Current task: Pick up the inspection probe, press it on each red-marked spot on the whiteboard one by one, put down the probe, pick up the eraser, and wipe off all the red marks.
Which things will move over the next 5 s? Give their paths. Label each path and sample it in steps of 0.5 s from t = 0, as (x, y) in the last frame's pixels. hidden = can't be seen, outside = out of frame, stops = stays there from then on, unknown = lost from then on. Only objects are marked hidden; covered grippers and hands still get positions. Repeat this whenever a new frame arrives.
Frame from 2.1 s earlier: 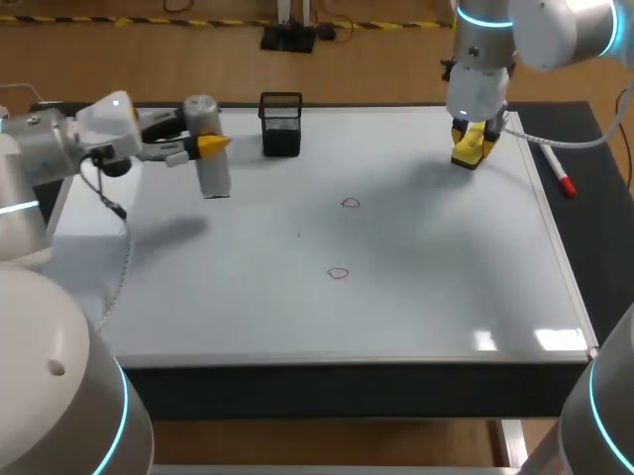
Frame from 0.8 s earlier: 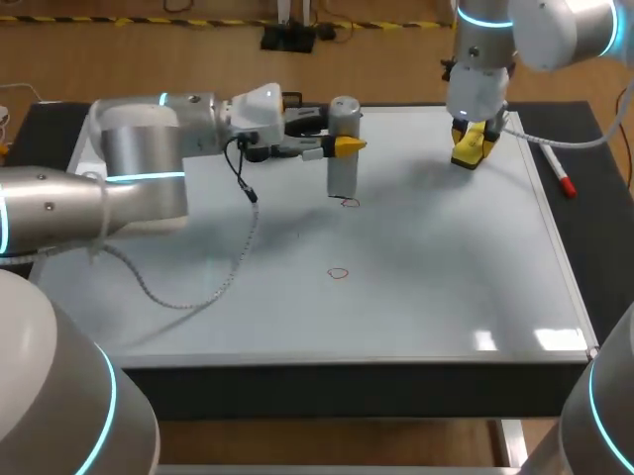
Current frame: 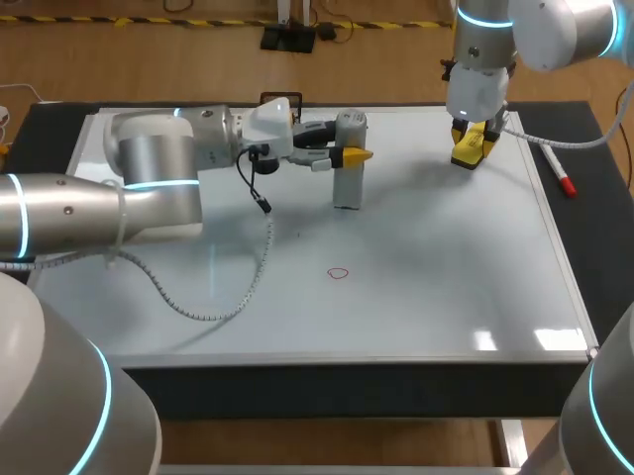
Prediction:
grey inspection probe: (350, 159) (352, 162) (352, 162) (345, 152) (339, 142) (284, 133) (229, 127) (206, 127) (191, 127) stops
yellow whiteboard eraser: (473, 144) (473, 144) (473, 144) (473, 144) (473, 144) (473, 144) (473, 144) (466, 146) (458, 149) (419, 163) (371, 179)
robot's left gripper: (361, 138) (363, 142) (363, 141) (363, 141) (350, 122) (294, 109) (234, 104) (195, 101) stops
robot's right gripper: (474, 147) (474, 147) (474, 147) (474, 147) (474, 147) (474, 147) (474, 147) (474, 147) (465, 150) (420, 164) (364, 184)

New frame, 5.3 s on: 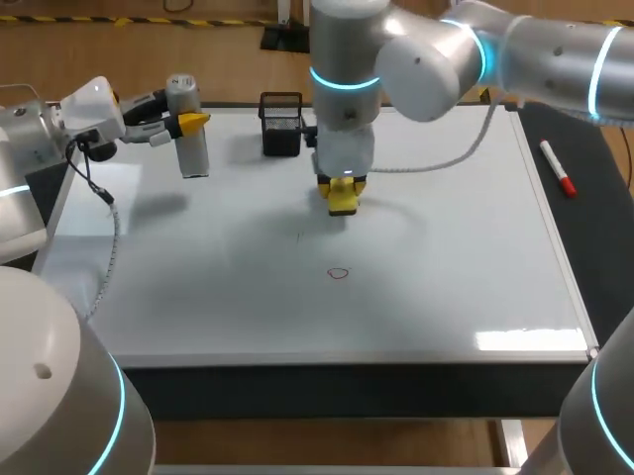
grey inspection probe: (188, 127) (188, 127) (188, 127) (188, 127) (188, 127) (188, 127) (188, 127) (188, 127) (188, 127) (188, 127) (215, 135)
yellow whiteboard eraser: (343, 189) (339, 193) (335, 196) (347, 195) (369, 189) (379, 178) (405, 162) (437, 155) (460, 156) (473, 156) (473, 156)
robot's left gripper: (194, 102) (194, 102) (194, 102) (194, 102) (194, 102) (194, 102) (194, 102) (194, 102) (194, 102) (194, 102) (208, 106)
robot's right gripper: (342, 192) (325, 199) (332, 201) (348, 198) (373, 192) (377, 184) (403, 164) (438, 157) (468, 159) (474, 159) (475, 159)

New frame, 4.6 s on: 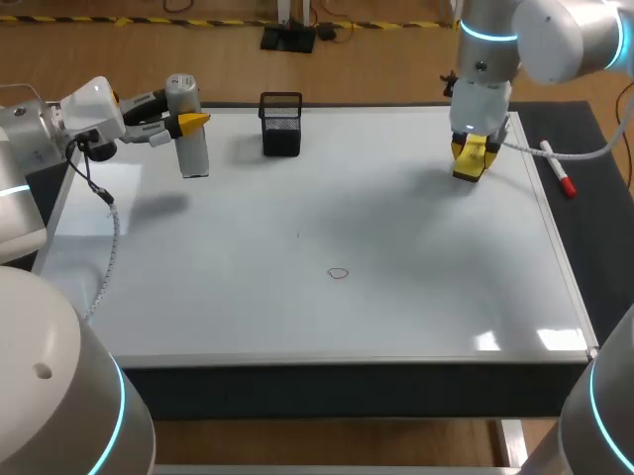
grey inspection probe: (188, 127) (222, 137) (265, 155) (305, 183) (327, 208) (333, 224) (338, 234) (338, 237) (337, 237) (337, 237) (328, 218)
robot's left gripper: (194, 102) (219, 110) (273, 125) (321, 166) (341, 189) (350, 209) (352, 215) (353, 219) (350, 220) (350, 221) (346, 204)

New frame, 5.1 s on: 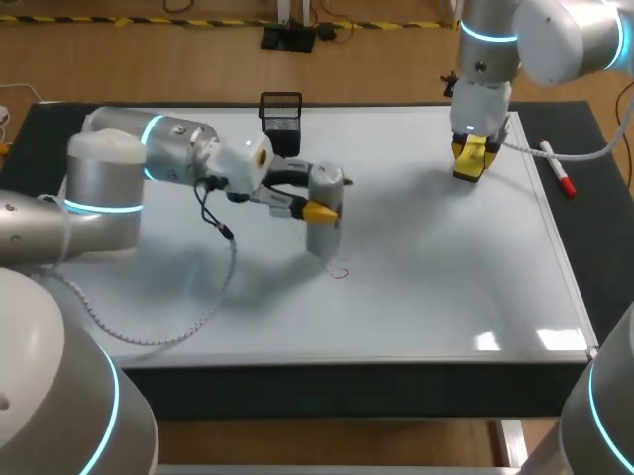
grey inspection probe: (325, 212) (275, 170) (229, 162) (204, 157) (198, 157) stops
yellow whiteboard eraser: (473, 156) (473, 156) (473, 156) (473, 156) (473, 156) (457, 165) (421, 187) (372, 223) (339, 250) (319, 267) (324, 270)
robot's left gripper: (338, 195) (286, 152) (237, 141) (208, 136) stops
robot's right gripper: (475, 160) (475, 160) (474, 160) (474, 160) (474, 160) (458, 167) (426, 190) (371, 224) (331, 256) (317, 271) (323, 273)

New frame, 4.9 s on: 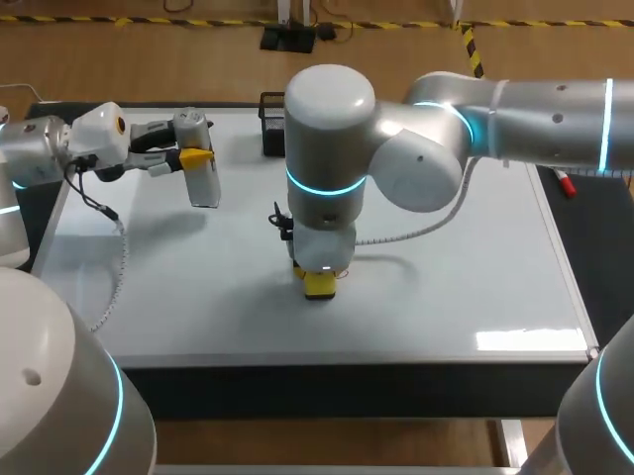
yellow whiteboard eraser: (320, 270) (338, 269) (329, 269) (320, 269) (311, 269) (325, 269) (339, 268) (359, 266) (366, 246) (374, 230) (379, 223)
robot's right gripper: (320, 273) (341, 272) (366, 267) (350, 257) (312, 272) (314, 276) (336, 274) (361, 270) (365, 260) (379, 227) (381, 227)

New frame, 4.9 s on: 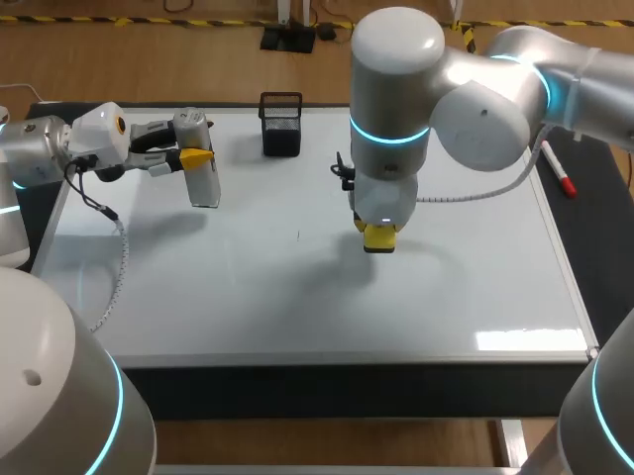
yellow whiteboard eraser: (379, 225) (380, 210) (382, 178) (375, 162) stops
robot's right gripper: (381, 227) (380, 215) (385, 177) (376, 163) (374, 162) (375, 163) (375, 166) (377, 161) (395, 144) (420, 119) (447, 92)

